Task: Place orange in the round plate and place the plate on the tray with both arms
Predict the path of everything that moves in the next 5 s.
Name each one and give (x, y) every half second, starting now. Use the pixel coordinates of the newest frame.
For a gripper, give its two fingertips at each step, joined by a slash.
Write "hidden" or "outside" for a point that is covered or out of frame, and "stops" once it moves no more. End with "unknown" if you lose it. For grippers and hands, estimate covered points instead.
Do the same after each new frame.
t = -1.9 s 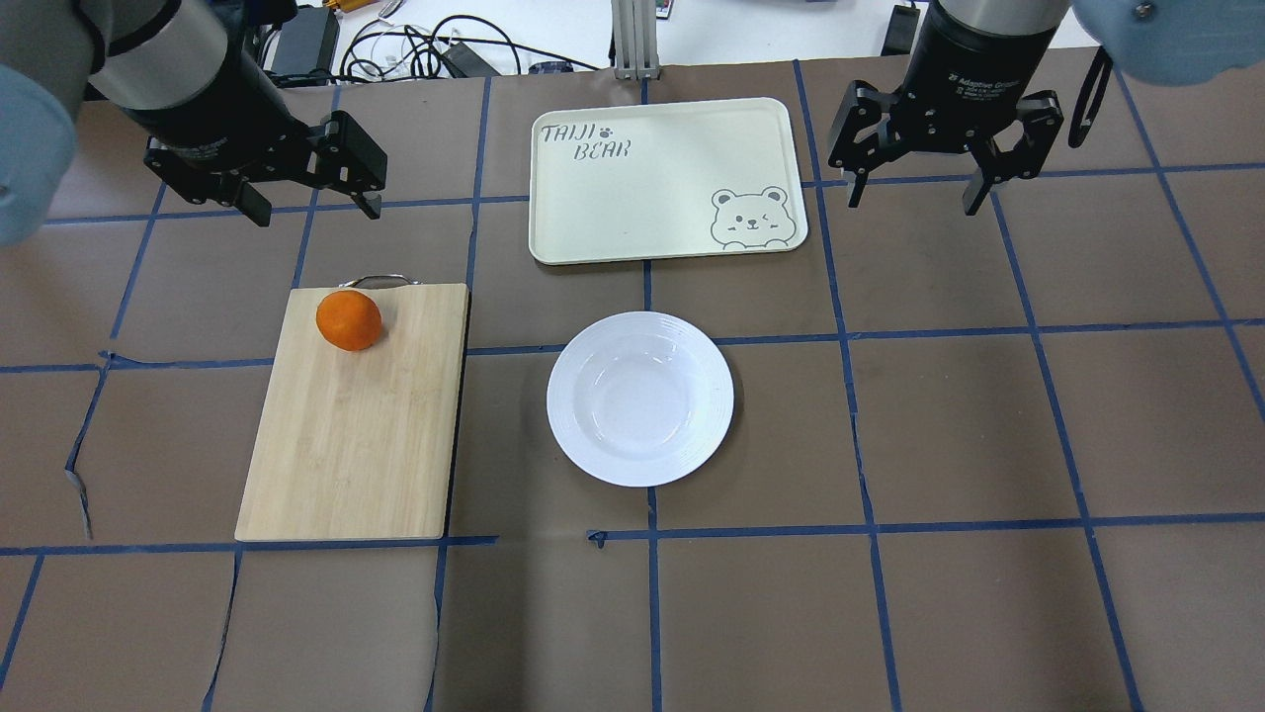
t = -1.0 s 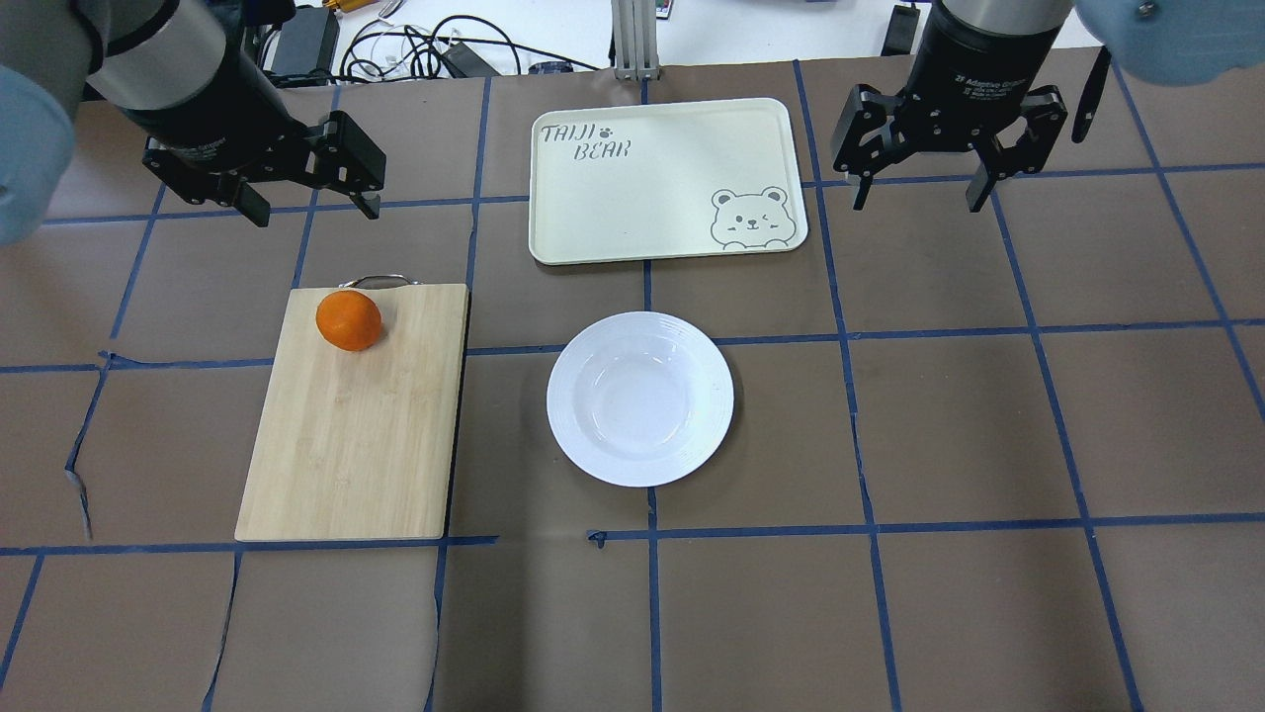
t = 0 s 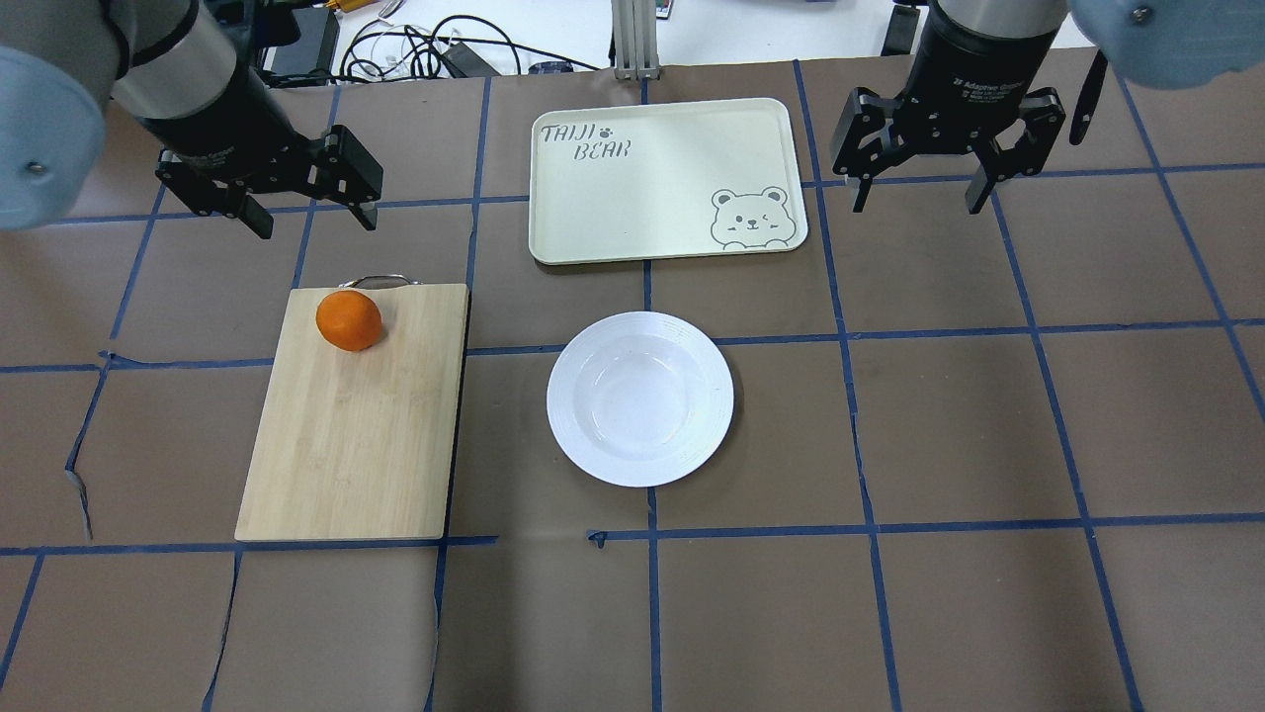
orange: (350, 320) (350, 320) (350, 320) (350, 320) (411, 327) (516, 348) (598, 371) (622, 385) stops
robot's left gripper: (270, 226)/(367, 219) (294, 258)/(374, 251) (302, 302)/(374, 300) (321, 318)/(383, 318) (366, 320)/(417, 320) (509, 352)/(564, 345) (605, 393)/(657, 377) (582, 372)/(654, 352) (500, 291)/(586, 272) (452, 229)/(553, 208) (372, 201)/(476, 207)
robot's right gripper: (860, 205)/(965, 207) (861, 203)/(966, 205) (861, 203)/(966, 205) (860, 205)/(965, 208) (860, 206)/(965, 208) (864, 205)/(969, 207) (880, 205)/(985, 205) (883, 206)/(989, 206) (886, 211)/(987, 212) (854, 229)/(945, 237) (801, 282)/(876, 293)

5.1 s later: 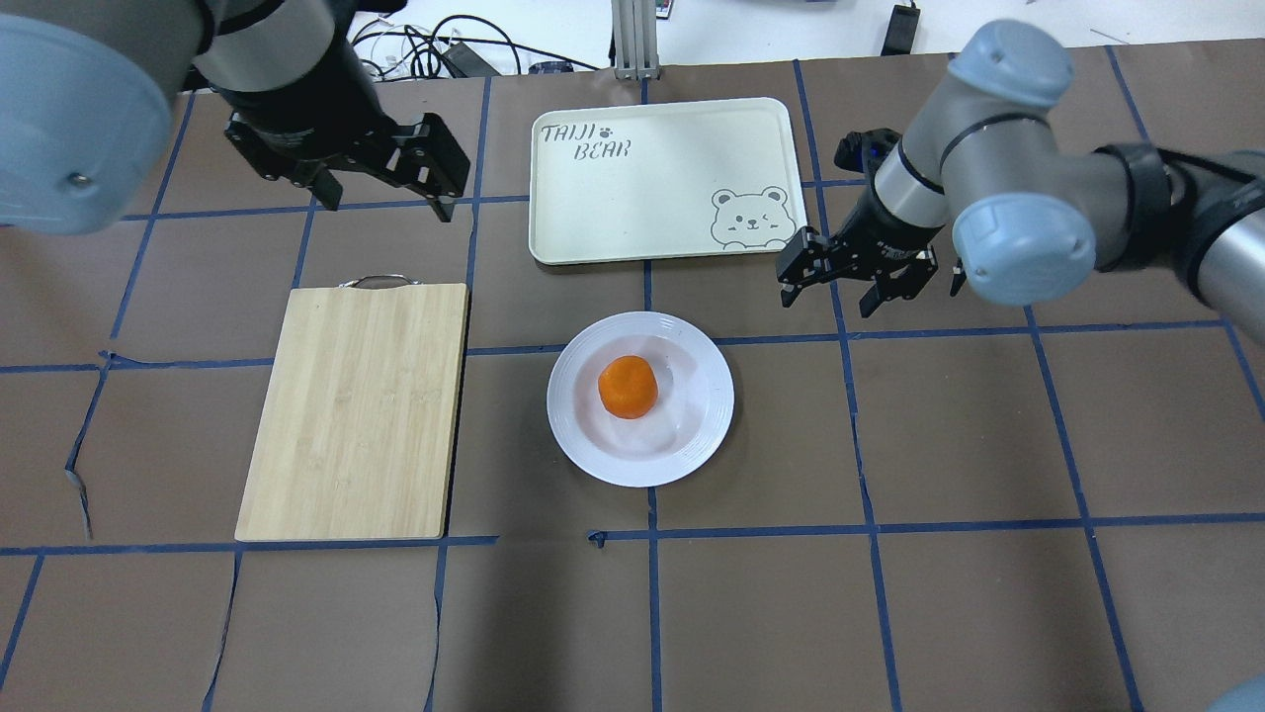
orange: (627, 388) (627, 388) (626, 388) (624, 387) (622, 386) (625, 377) (626, 337) (635, 261) (641, 185) (640, 162) (640, 172)
white round plate: (640, 398) (640, 398) (640, 398) (639, 398) (637, 398) (642, 389) (644, 349) (651, 272) (656, 194) (658, 168) (656, 180)
robot's left gripper: (336, 200)/(440, 209) (269, 204)/(374, 200) (239, 208)/(350, 197) (246, 206)/(356, 194) (252, 198)/(360, 187) stops
robot's right gripper: (788, 299)/(859, 309) (738, 343)/(798, 355) (697, 359)/(754, 368) (681, 371)/(731, 377) (676, 377)/(714, 379) (692, 371)/(697, 371) (691, 334)/(696, 335) (704, 259)/(708, 260) (709, 181)/(713, 183) (705, 168)/(709, 169) (701, 175)/(713, 181)

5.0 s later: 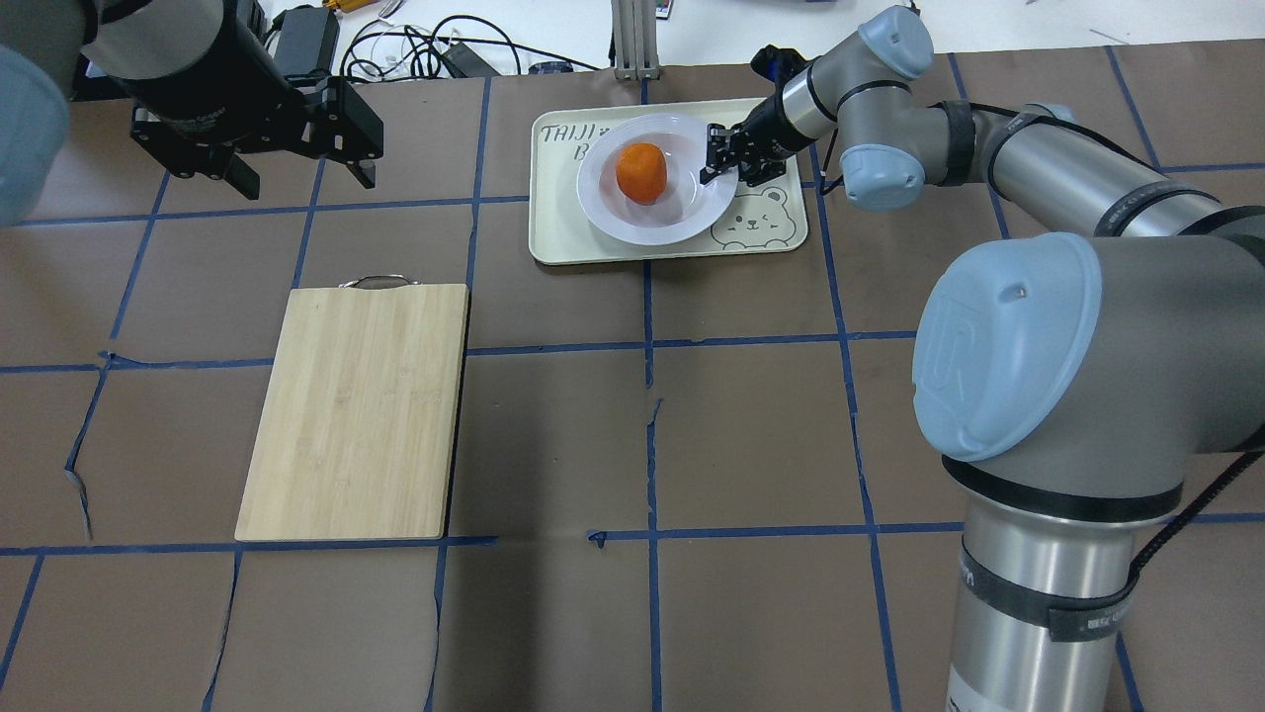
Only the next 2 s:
robot's right gripper: (702, 176)/(711, 180) (706, 144)/(757, 161) (778, 135)/(850, 148) (836, 170)/(931, 182) (871, 181)/(976, 191)

